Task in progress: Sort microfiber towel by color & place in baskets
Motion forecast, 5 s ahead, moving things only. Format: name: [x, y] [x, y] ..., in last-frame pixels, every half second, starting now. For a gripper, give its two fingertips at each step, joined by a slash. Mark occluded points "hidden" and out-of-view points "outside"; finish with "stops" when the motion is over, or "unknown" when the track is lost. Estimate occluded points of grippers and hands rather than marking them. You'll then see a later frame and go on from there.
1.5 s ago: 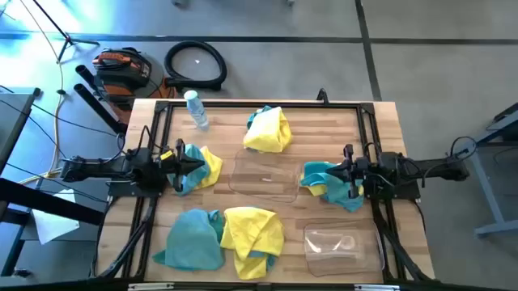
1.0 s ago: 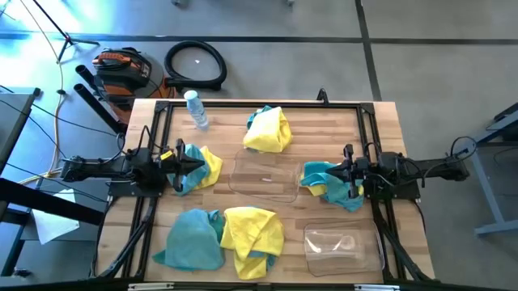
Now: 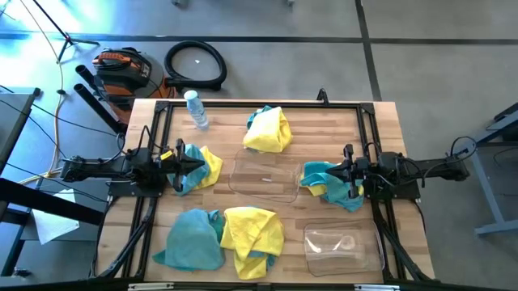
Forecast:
teal microfiber towel: [188, 170] [188, 170] [188, 170] [188, 170] [188, 170] [188, 170] [188, 170] [188, 171] [198, 160] [228, 152] [257, 154]
robot's left gripper: [205, 164]/[205, 164] [205, 164]/[205, 164] [203, 158]/[203, 158] [199, 128]/[199, 128] [190, 124]/[191, 124] [183, 140]/[189, 142] [185, 159]/[191, 162] [188, 161]/[188, 161] [193, 148]/[193, 148] [227, 140]/[227, 140] [259, 138]/[259, 138]

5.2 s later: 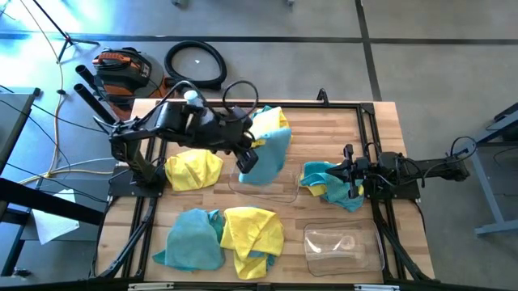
teal microfiber towel: [266, 157] [263, 165] [261, 173] [260, 178] [261, 180] [259, 180] stops
robot's left gripper: [255, 144]/[255, 144] [260, 161]/[260, 161] [267, 162]/[267, 162] [278, 165]/[278, 165] [252, 171]/[252, 171] [248, 176]/[248, 176] [248, 180]/[248, 180] [250, 175]/[249, 180] [253, 168]/[253, 174] [247, 173]/[248, 179] [238, 178]/[240, 185]

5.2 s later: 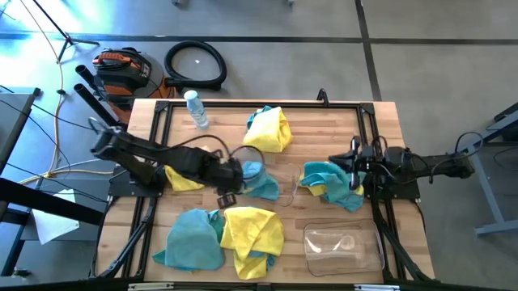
yellow microfiber towel: [269, 132] [269, 132] [269, 132] [269, 133] [269, 134] [269, 134] [280, 136] [306, 171] [330, 216] [356, 248] [349, 255]
robot's left gripper: [229, 178]/[231, 184] [206, 179]/[207, 185] [200, 177]/[201, 183] [199, 178]/[200, 184] [200, 176]/[201, 182] [200, 177]/[201, 183] [200, 183]/[201, 189] [201, 184]/[202, 189] [201, 186]/[202, 191] stops
robot's right gripper: [328, 157]/[328, 157] [307, 137]/[307, 137] [281, 126]/[281, 126] [272, 133]/[277, 131] [271, 140]/[279, 136] [278, 136]/[278, 136] [291, 127]/[291, 127] [317, 161]/[317, 161] [346, 219]/[346, 219] [377, 258]/[377, 258] [369, 271]/[369, 271]

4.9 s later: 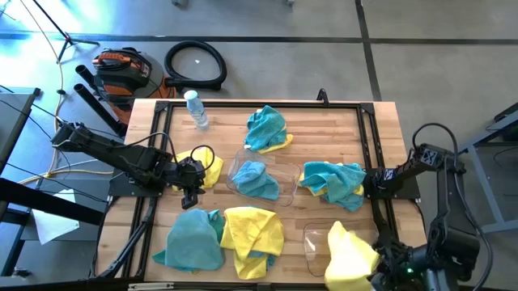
yellow microfiber towel: [351, 259] [340, 238] [339, 241] [339, 243] [338, 243] [338, 244] [339, 246] [338, 247] stops
robot's left gripper: [204, 187]/[205, 192] [205, 185]/[205, 191] [205, 185]/[204, 191] [205, 184]/[205, 190] [206, 184]/[205, 190] [207, 179]/[207, 185] stops
robot's right gripper: [371, 279]/[371, 279] [354, 244]/[354, 244] [337, 254]/[337, 254] [330, 254]/[330, 254] [326, 254]/[331, 254] [331, 252]/[337, 250] [334, 252]/[341, 250] [334, 240]/[340, 239] [335, 244]/[342, 243] [340, 237]/[347, 235] [334, 231]/[341, 230]

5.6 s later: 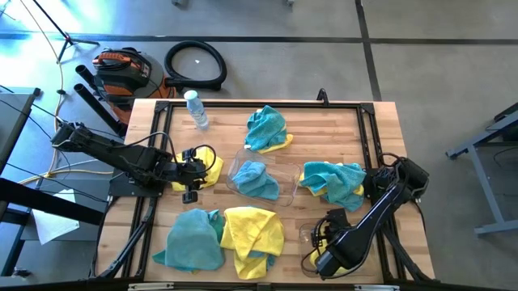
robot's left gripper: [207, 176]/[208, 182] [207, 176]/[208, 182] [207, 176]/[208, 182] [207, 176]/[208, 182] [207, 176]/[208, 182] [207, 176]/[208, 182] [207, 176]/[208, 182] [209, 176]/[209, 182] [207, 168]/[209, 173] [213, 180]/[216, 185] [200, 203]/[205, 206]
robot's right gripper: [335, 230]/[338, 229] [335, 233]/[337, 233] [333, 231]/[340, 230] [335, 230]/[336, 230] [326, 244]/[326, 244] [324, 250]/[324, 250] [324, 248]/[329, 247] [322, 244]/[329, 242] [324, 212]/[326, 210] [337, 186]/[337, 186] [343, 180]/[343, 180]

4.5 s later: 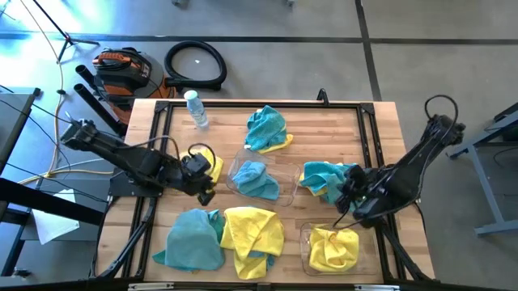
teal microfiber towel: [194, 241] [194, 241] [194, 242] [193, 243] [198, 237] [221, 201] [254, 175] [270, 173] [272, 175] [272, 180] [265, 184]
robot's left gripper: [213, 180]/[216, 185] [200, 203]/[205, 206] [203, 224]/[207, 228] [199, 232]/[199, 232] [200, 213]/[200, 213] [220, 183]/[220, 183] [257, 149]/[257, 149] [285, 159]/[285, 159] [286, 138]/[286, 138] [277, 161]/[277, 161] [275, 179]/[275, 179]

